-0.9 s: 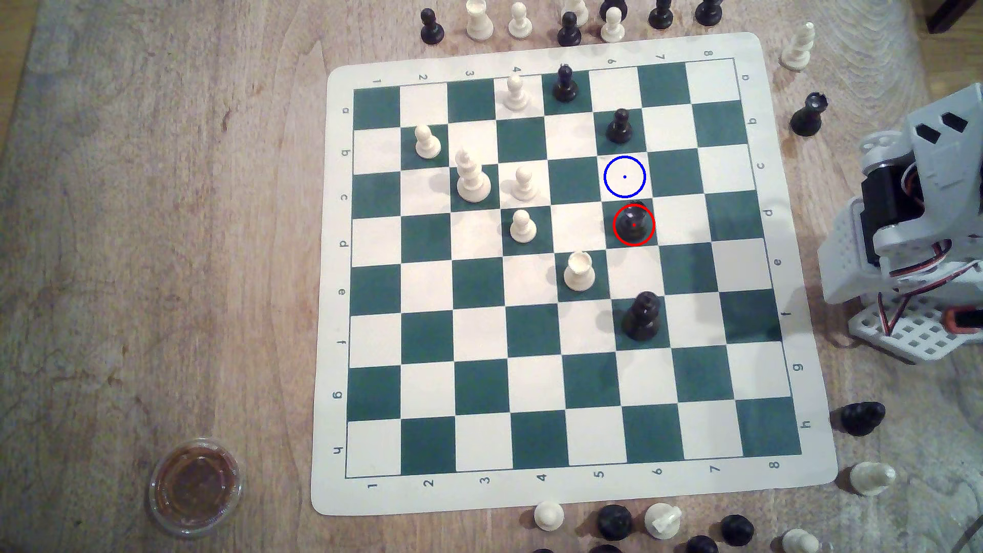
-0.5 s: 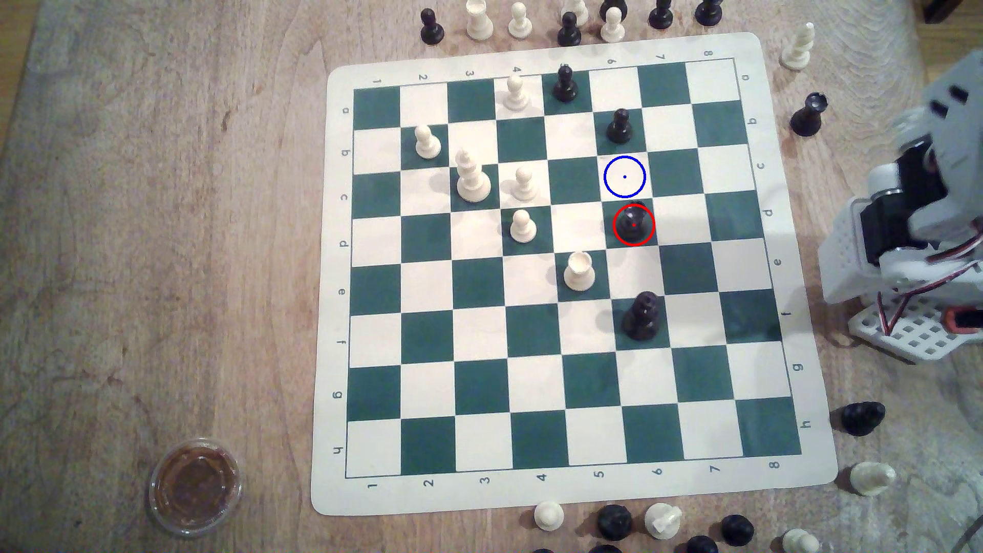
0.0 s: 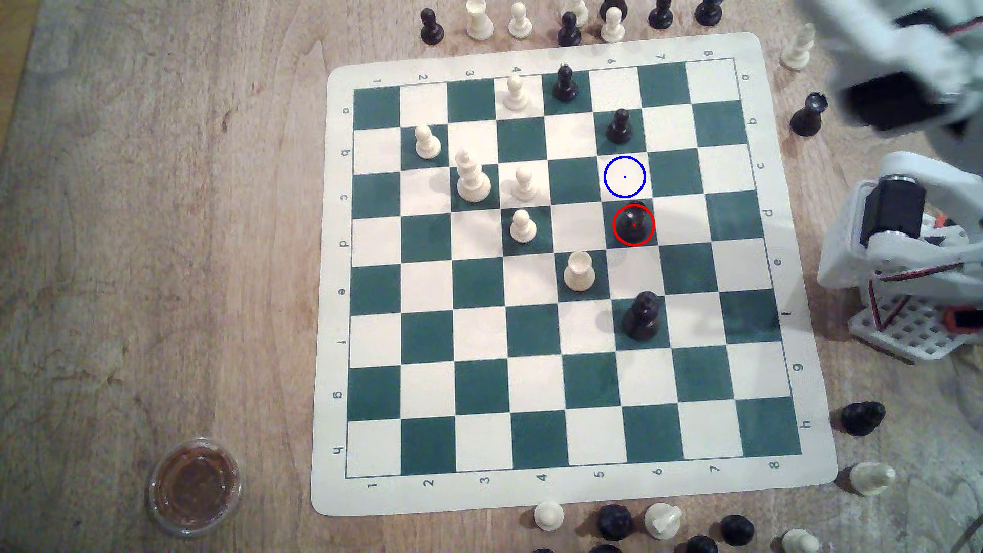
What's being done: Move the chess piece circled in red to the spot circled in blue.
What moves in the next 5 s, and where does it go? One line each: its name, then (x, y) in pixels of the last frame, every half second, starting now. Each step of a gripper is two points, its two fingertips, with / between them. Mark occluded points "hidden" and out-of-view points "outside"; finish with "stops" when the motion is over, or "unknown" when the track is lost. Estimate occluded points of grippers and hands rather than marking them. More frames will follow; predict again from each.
black chess piece: (633, 224) (633, 224) (633, 224) (633, 224) (633, 224) hidden hidden (633, 224) (645, 209) (642, 179) (632, 170)
gripper: outside (686, 98)/(688, 94) (691, 151)/(693, 145) (668, 207)/(679, 177) (650, 237)/(657, 213) (638, 246)/(644, 220) (623, 227)/(630, 202) (617, 231)/(621, 217) (634, 221)/(638, 209) (629, 168)/(634, 156) (602, 165)/(607, 154)

